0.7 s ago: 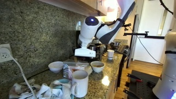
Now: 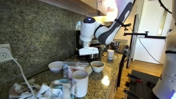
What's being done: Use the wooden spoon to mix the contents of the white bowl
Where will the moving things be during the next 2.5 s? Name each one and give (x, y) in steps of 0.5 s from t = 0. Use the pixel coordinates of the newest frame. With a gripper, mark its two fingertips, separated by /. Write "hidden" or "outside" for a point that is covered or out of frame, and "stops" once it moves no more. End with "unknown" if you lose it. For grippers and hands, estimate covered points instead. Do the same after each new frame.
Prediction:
gripper: (86, 56)/(77, 57) (87, 51)/(78, 52) (89, 44)/(81, 46) (95, 39)/(88, 41) (98, 44)/(91, 46) (100, 48)/(93, 50)

